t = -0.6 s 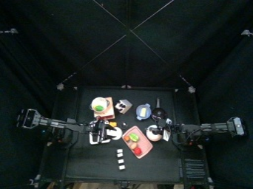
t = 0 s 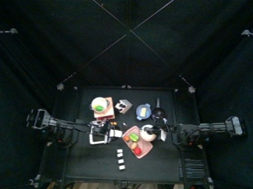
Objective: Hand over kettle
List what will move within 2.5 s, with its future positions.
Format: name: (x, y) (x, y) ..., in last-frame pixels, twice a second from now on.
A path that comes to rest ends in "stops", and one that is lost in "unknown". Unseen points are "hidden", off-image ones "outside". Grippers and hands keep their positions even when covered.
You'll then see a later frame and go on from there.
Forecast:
cream kettle with black handle: (148, 133) (145, 134) (142, 135) stops
robot's left gripper: (119, 135) (127, 136) (134, 135) (139, 134) stops
robot's right gripper: (153, 131) (147, 134) stops

